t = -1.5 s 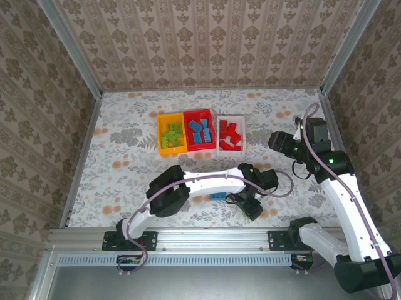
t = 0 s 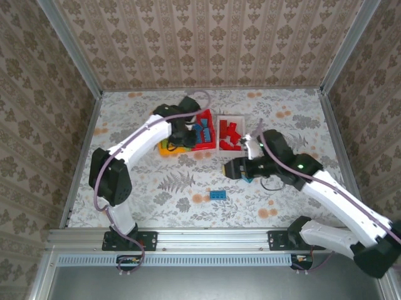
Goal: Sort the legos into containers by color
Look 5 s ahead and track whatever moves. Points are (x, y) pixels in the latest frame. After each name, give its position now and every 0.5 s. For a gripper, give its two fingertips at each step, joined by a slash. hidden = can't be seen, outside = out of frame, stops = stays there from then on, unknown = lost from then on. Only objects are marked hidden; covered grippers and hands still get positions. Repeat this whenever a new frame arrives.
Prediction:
green lego brick: (187, 148) (173, 138) (172, 137) hidden hidden hidden (172, 137) hidden hidden hidden (172, 137)
small blue lego brick: (246, 176) (246, 176) (246, 176) (246, 176) (247, 176) (245, 173) (231, 159) (219, 151) (206, 142) (199, 137) (199, 137)
robot's left gripper: (186, 145)/(191, 146) (169, 135)/(175, 135) (167, 136)/(178, 135) (191, 153)/(203, 157) (194, 163)/(206, 167) (192, 165)/(204, 167) (171, 150)/(185, 147) (170, 146)/(184, 143) (173, 150)/(186, 148) (197, 176)/(208, 185) (212, 189)/(217, 204)
robot's right gripper: (224, 170)/(235, 169) (207, 148)/(219, 146) (219, 153)/(233, 152) (238, 169)/(254, 169) (242, 177)/(258, 172) (243, 174)/(252, 171) (227, 156)/(233, 154) (196, 134)/(202, 133) (193, 126)/(204, 126) (219, 136)/(233, 136) (242, 172)/(255, 175)

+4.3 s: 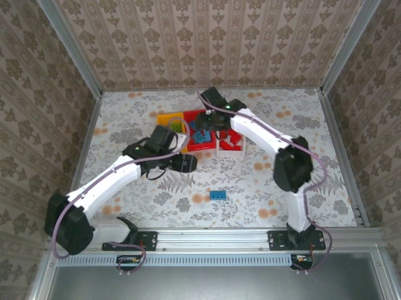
long blue lego brick: (218, 195) (218, 195) (218, 195) hidden hidden hidden hidden (198, 127) stops
robot's left gripper: (182, 162)/(195, 164) (210, 188)/(217, 202) (213, 190)/(217, 204) (217, 192)/(218, 197) (202, 145)/(207, 148) (196, 121)/(201, 122) (192, 126)/(206, 126) (150, 124)/(171, 116) (107, 172)/(130, 167) (108, 157)/(130, 152) (117, 147)/(139, 145)
robot's right gripper: (200, 125)/(212, 125) (233, 165)/(249, 165) (250, 181)/(263, 185) (249, 183)/(261, 187) (243, 158)/(252, 161) (230, 133)/(241, 134) (235, 135)/(250, 136) (273, 148)/(298, 154) (278, 155)/(302, 158) (274, 140)/(296, 142) (274, 138)/(296, 141)

